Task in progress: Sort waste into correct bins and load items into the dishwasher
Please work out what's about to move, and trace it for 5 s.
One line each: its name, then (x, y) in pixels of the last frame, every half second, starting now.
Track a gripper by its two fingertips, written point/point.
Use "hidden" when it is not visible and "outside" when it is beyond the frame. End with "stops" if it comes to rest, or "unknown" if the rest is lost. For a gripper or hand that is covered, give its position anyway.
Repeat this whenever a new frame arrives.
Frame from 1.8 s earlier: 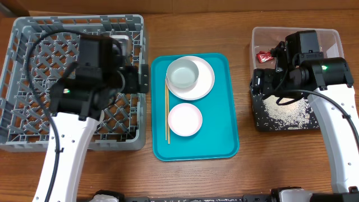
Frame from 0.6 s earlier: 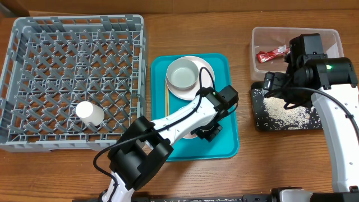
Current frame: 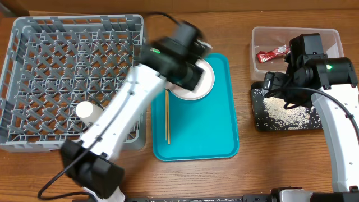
small pink bowl: hidden (117, 46) (106, 52) (96, 59) (91, 64) stops
grey bowl: hidden (182, 74) (182, 74) (182, 74) (182, 74) (182, 74) hidden hidden hidden (136, 31) (115, 38)
robot's left gripper: (193, 80)/(193, 80) (122, 46)/(122, 46) (100, 50)/(100, 50) (92, 58)/(92, 57) (83, 86)/(85, 78) (76, 58)/(88, 55) (173, 50)/(197, 66) (194, 84)/(196, 85) (196, 69)/(196, 69) (129, 24)/(129, 24) (115, 34)/(115, 34)

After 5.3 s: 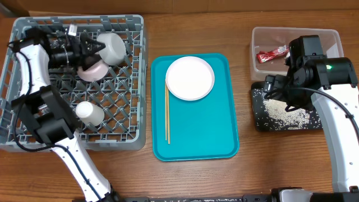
wooden chopstick: (168, 113) (168, 113) (168, 113) (168, 113) (168, 113) (168, 113) (168, 113) (168, 113) (173, 113) (178, 114) (165, 105)
robot's left gripper: (102, 56)/(105, 45) (99, 33)/(124, 30) (163, 90)/(194, 84) (168, 113)/(196, 106) (174, 115)/(202, 108) (169, 117)/(192, 109) (168, 118)/(191, 110) (167, 118)/(188, 111) (171, 115)/(185, 111) (179, 119)/(179, 119) (172, 97)/(172, 97)
robot's right gripper: (266, 95)/(295, 102) (265, 95)/(296, 103) (270, 98)/(303, 106) stops

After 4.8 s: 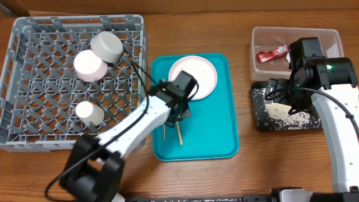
wooden chopstick: (176, 115) (148, 90) hidden hidden (138, 94) stops
wooden chopstick: (164, 109) (164, 109) (164, 109) (164, 109) (164, 109) (164, 109) (162, 108) (149, 99) (137, 91) (131, 88) (136, 92)
robot's left gripper: (175, 114)/(175, 114) (143, 78)/(144, 78) (137, 81)/(137, 81) (131, 84)/(137, 84) (147, 84)/(163, 85) (166, 116)/(184, 111) (160, 116)/(177, 111) (171, 116)/(171, 116) (142, 90)/(142, 90) (132, 92)/(132, 92) (122, 86)/(140, 87)

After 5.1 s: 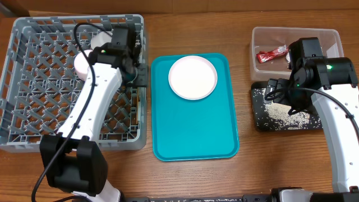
pale pink plate: (193, 77) (193, 77) (191, 79) (180, 83) (150, 57) (136, 55) (136, 62) (136, 68) stops
robot's left gripper: (130, 79)/(147, 79) (190, 75)/(209, 87) (199, 96)/(202, 99) (207, 96)/(207, 96) (159, 48)/(159, 48) (140, 41)/(140, 41) (129, 59)/(132, 56) (85, 65)/(112, 55) (78, 107)/(107, 96) (88, 136)/(118, 127) (72, 142)/(109, 136)
robot's right gripper: (270, 100)/(303, 108) (270, 100)/(303, 108) (270, 100)/(303, 108) (270, 100)/(303, 108) (270, 100)/(303, 108) (270, 100)/(303, 108) (270, 100)/(303, 108) (255, 74)/(285, 80) (244, 89)/(271, 94) (253, 112)/(281, 116) (270, 119)/(302, 122)

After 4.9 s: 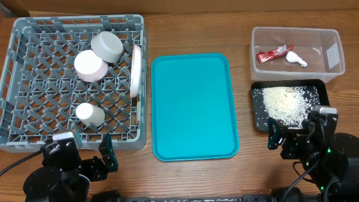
robot's left gripper: (73, 142)/(109, 135) (76, 151)/(111, 144) (78, 155)/(113, 148) (78, 155)/(113, 148) (78, 155)/(113, 148) (78, 155)/(113, 148) (76, 150)/(111, 143) (98, 120)/(127, 118) stops
robot's right gripper: (270, 119)/(302, 122) (270, 119)/(302, 122) (274, 113)/(307, 114) (266, 109)/(296, 106) (259, 114)/(288, 113) stops

